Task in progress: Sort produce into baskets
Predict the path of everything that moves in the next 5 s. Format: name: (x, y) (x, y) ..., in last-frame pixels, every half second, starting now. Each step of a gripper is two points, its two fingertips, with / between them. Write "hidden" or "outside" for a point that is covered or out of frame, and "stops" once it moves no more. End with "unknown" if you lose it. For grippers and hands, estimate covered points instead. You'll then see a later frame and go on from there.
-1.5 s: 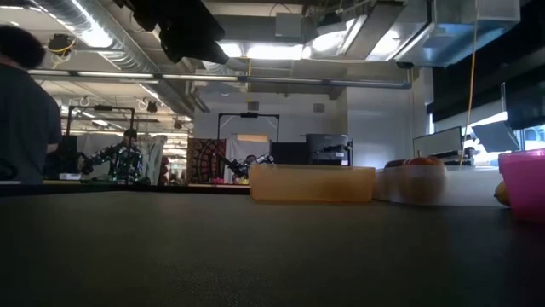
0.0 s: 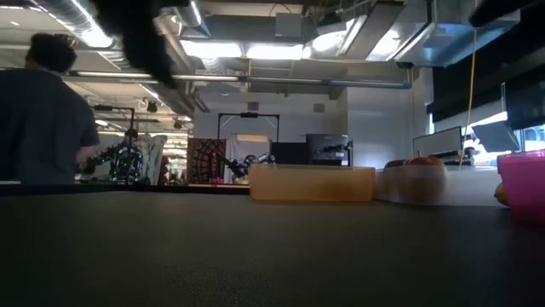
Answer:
yellow lemon: hidden hidden hidden hidden hidden hidden hidden (6, 184) (27, 167) (89, 134) (150, 115)
left gripper: (170, 87)/(176, 85) outside outside outside outside outside outside (0, 180)/(6, 182) (10, 163)/(5, 177) (69, 131)/(71, 146) (134, 117)/(141, 124)
right gripper: (469, 20)/(474, 26) (450, 36)/(460, 40) (430, 51)/(445, 54) (417, 60)/(435, 62) (416, 60)/(434, 61) (417, 60)/(434, 61) (417, 60)/(434, 61) (417, 60)/(434, 61) (417, 60)/(434, 61) (414, 58)/(430, 61) (410, 62)/(424, 66)

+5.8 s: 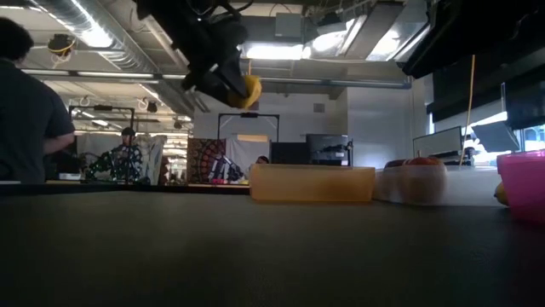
yellow lemon: (244, 91) (263, 110) (269, 143) hidden hidden hidden hidden hidden hidden hidden hidden
left gripper: (236, 102)/(249, 96) (255, 121)/(268, 115) (260, 150)/(274, 146) (261, 136)/(277, 132) (261, 122)/(279, 117) (260, 100)/(273, 89) (207, 86)/(213, 86) (37, 34)/(44, 33) outside outside outside

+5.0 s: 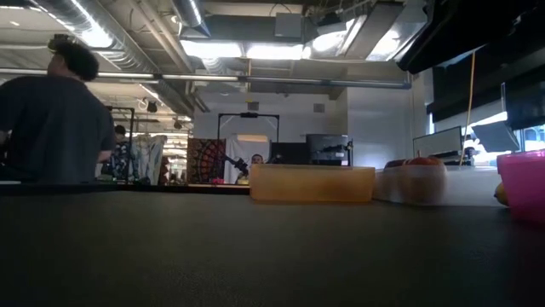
yellow lemon: hidden hidden (177, 8) (215, 41) (250, 96) (260, 131) (267, 154) (269, 170) (271, 187) (275, 188) (277, 188)
left gripper: outside outside (153, 5)/(181, 9) (197, 40)/(222, 40) (240, 96)/(259, 93) (252, 131)/(270, 129) (255, 134)/(271, 129) (249, 112)/(262, 101) (244, 89)/(254, 73) (134, 64)/(157, 46) (56, 47)/(89, 29)

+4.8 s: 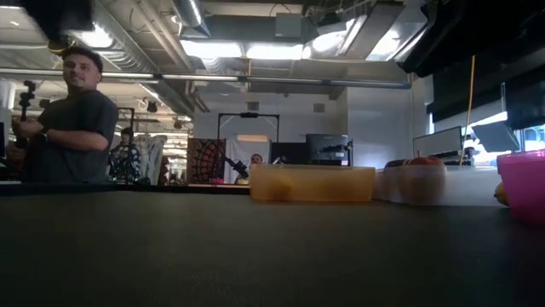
left gripper: (56, 47)/(89, 29) outside outside outside outside outside outside outside (148, 58)/(153, 56) outside outside
right gripper: (403, 69)/(419, 75) (397, 64)/(412, 67) (398, 65)/(421, 67) (398, 65)/(421, 67) (398, 65)/(421, 67) (398, 65)/(421, 67) (398, 65)/(421, 67) (398, 65)/(421, 67) (373, 51)/(383, 34) outside outside

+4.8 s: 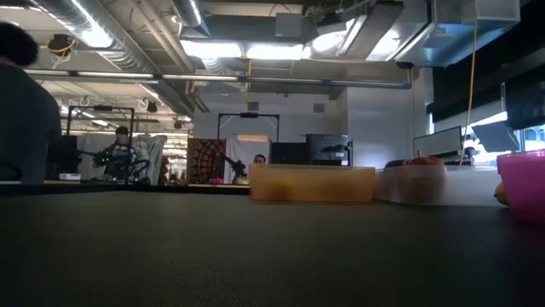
pink plastic basket: (525, 186) (525, 186) (525, 186) (525, 186) (525, 186) (525, 186) (525, 186) (532, 185) (537, 184) stops
right gripper: outside outside outside outside outside outside outside outside outside (472, 78)/(507, 92) (457, 82)/(485, 95)

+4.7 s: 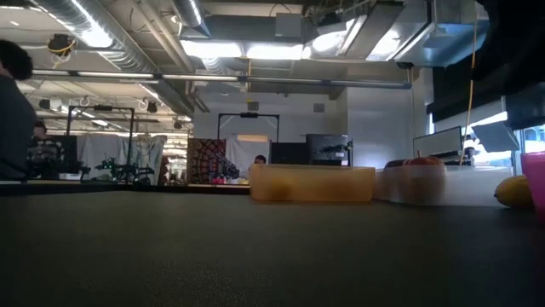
right gripper: (472, 78)/(507, 92) (450, 84)/(475, 96) (428, 90)/(443, 101) (426, 89)/(441, 101) (426, 89)/(441, 101) (417, 85)/(431, 91) (396, 77)/(405, 65) (375, 68)/(379, 40) (340, 108)/(340, 77) (303, 87)/(308, 73) outside

